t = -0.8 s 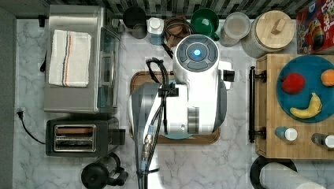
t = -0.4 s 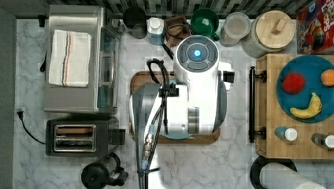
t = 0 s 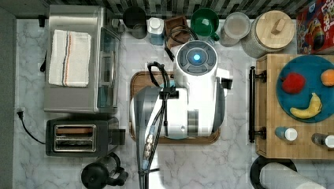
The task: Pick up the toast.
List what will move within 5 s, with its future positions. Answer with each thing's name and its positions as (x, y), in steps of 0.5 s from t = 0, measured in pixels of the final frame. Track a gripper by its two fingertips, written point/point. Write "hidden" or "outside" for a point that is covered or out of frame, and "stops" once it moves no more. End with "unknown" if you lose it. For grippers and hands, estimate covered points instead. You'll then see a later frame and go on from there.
gripper: (190, 95)/(188, 91) (174, 105)/(173, 101) (144, 109)/(142, 95) (107, 127)/(106, 100) (72, 129)/(71, 102) (67, 135)/(69, 107) (66, 134)/(71, 107) (66, 143)/(70, 119) (74, 138)/(76, 129) (74, 133)/(75, 127) (76, 130)/(77, 125)

